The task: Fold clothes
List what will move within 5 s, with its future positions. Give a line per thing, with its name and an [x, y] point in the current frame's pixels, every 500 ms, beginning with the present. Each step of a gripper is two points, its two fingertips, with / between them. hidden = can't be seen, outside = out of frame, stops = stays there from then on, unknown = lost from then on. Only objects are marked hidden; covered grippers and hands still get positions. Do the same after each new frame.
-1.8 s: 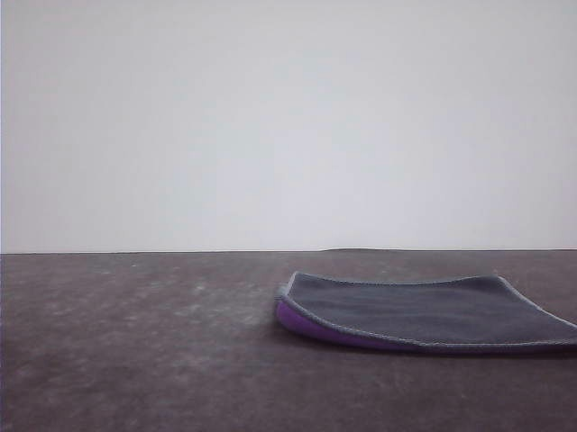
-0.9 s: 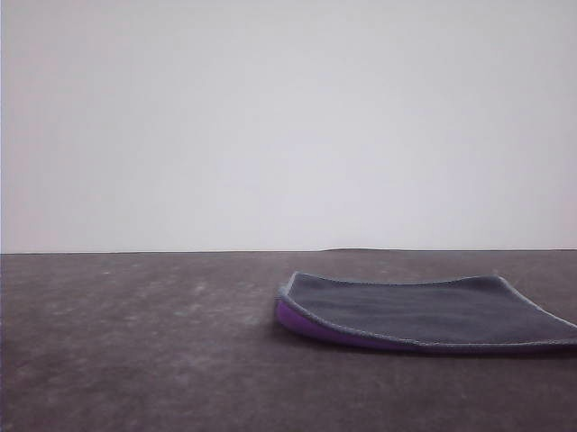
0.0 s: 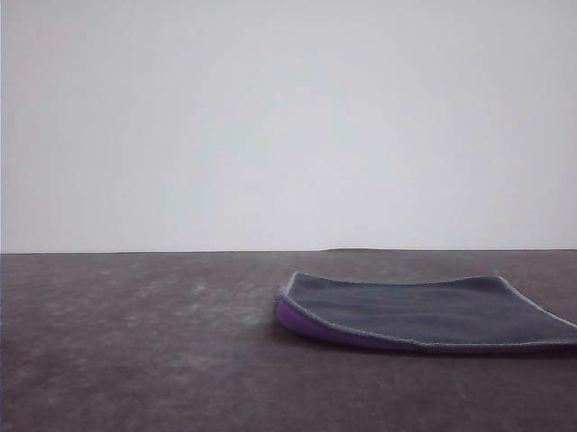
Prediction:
robot's left gripper: outside outside outside [64, 145]/[65, 144] [65, 187]/[94, 167] [168, 172]/[191, 147] [267, 233]/[288, 211] [276, 278]/[298, 258] [302, 274]/[323, 254] [305, 274]/[324, 255] [318, 266]/[318, 265]
robot's right gripper: outside outside outside [541, 137]/[541, 137] [516, 157]/[551, 168] [514, 170]/[557, 186] [486, 227]/[522, 253] [472, 253]/[504, 278] [463, 262]/[494, 288] [463, 268]/[483, 287] [474, 280]/[474, 280]

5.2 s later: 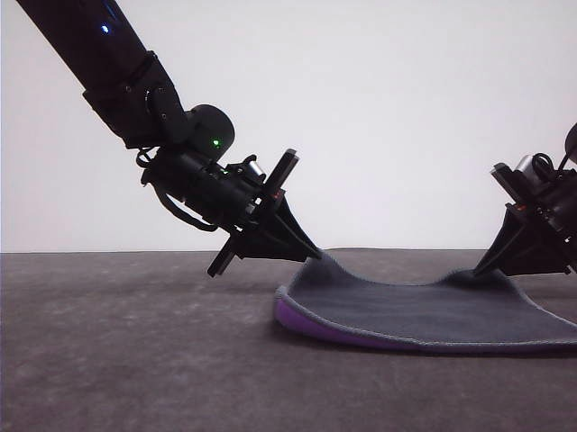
purple and grey cloth: [419, 311] [417, 298] [417, 294] [424, 300] [422, 321] [422, 321] [422, 321] [422, 321] [422, 321] [422, 321] [411, 318]
robot's left gripper: [321, 260]/[321, 260] [308, 257]/[309, 256] [292, 267]/[294, 265] [289, 281]/[305, 256] [281, 292]/[309, 249] [262, 241]/[289, 204] [180, 174]/[211, 164] [77, 124]/[114, 120] outside/[25, 218] outside/[19, 219] outside/[20, 218]
robot's right gripper: [473, 279]/[474, 279] [491, 267]/[491, 268] [509, 261]/[510, 262] [510, 254]/[525, 271] [502, 244]/[535, 281] [518, 179]/[553, 211] [563, 68]/outside [571, 135]/outside [564, 231]/outside [549, 294]/outside [545, 311]/[550, 316]

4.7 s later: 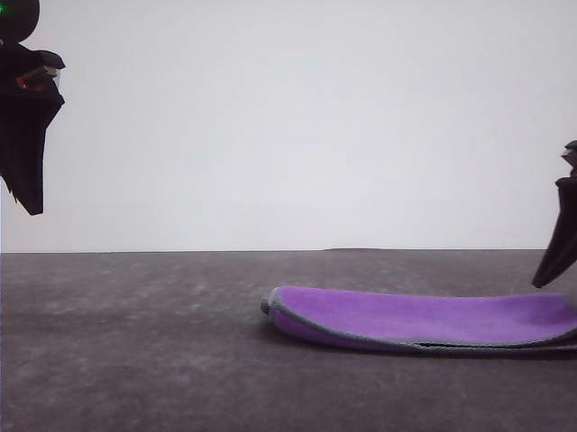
purple and grey cloth: [422, 321] [403, 315] [385, 309] [359, 303] [343, 301] [342, 304] stops
robot's left gripper: outside/[19, 219] outside/[20, 218] outside/[20, 218] outside/[20, 218] outside/[20, 218] outside/[20, 218] outside/[30, 216] outside/[32, 216] [9, 223]/[10, 222] [10, 221]/[12, 221] outside
robot's right gripper: [537, 296]/outside [543, 311]/[543, 311] [380, 262]/[380, 262] [289, 268]/[289, 268] [267, 245]/[293, 282] [276, 233]/[304, 273] [448, 200]/[488, 218] [514, 198]/[543, 205] [531, 202]/[532, 202] stops

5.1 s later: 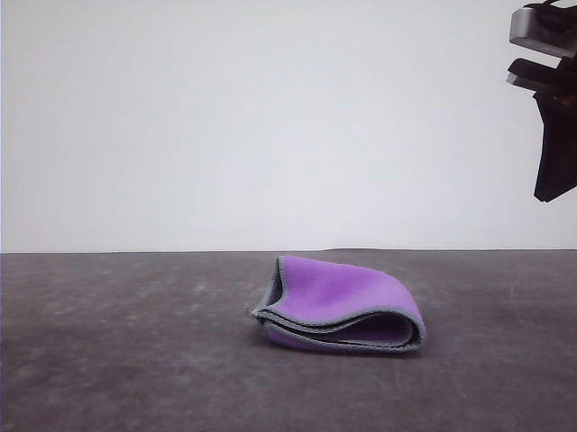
robot's right gripper: [528, 200]/[529, 200] [528, 200]/[529, 200] [528, 200]/[529, 200] [528, 200]/[529, 200] [546, 138]/[547, 138] outside outside outside stops

